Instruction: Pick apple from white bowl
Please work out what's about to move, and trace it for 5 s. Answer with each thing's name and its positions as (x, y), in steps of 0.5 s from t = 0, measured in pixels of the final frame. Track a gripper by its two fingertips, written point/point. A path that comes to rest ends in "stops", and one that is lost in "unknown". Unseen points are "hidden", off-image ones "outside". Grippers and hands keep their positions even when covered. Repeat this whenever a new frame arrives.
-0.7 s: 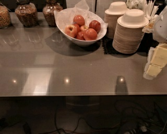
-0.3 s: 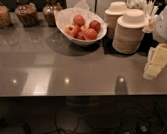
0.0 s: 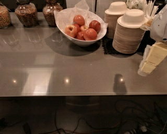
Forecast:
robot gripper: (143, 75)/(141, 72) (127, 62)/(125, 59) (113, 50)/(112, 47) (101, 40)/(101, 38) (89, 33)/(89, 31) (89, 33)/(89, 30) (86, 33)/(86, 30) (80, 31)/(81, 28) (80, 32)/(80, 29) (80, 34)/(81, 30) (81, 36)/(82, 31)

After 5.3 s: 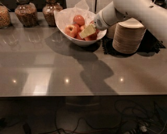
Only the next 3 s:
robot gripper: (81, 37)/(82, 32) (83, 38)/(83, 33) (83, 39)/(84, 34) (84, 39)/(85, 34) (84, 38)/(85, 33) (84, 37)/(85, 32) (84, 35)/(85, 30)

